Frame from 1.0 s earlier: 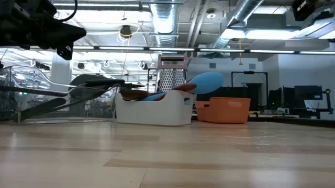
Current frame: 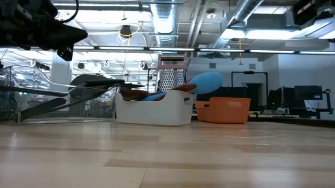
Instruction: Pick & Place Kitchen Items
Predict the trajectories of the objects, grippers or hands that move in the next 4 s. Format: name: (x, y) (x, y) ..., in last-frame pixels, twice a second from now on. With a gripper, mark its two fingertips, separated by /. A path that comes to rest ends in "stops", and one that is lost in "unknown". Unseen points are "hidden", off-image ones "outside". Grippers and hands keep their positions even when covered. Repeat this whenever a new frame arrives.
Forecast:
robot's right gripper: outside (311, 7)/(311, 7) (309, 16)/(309, 16) stops

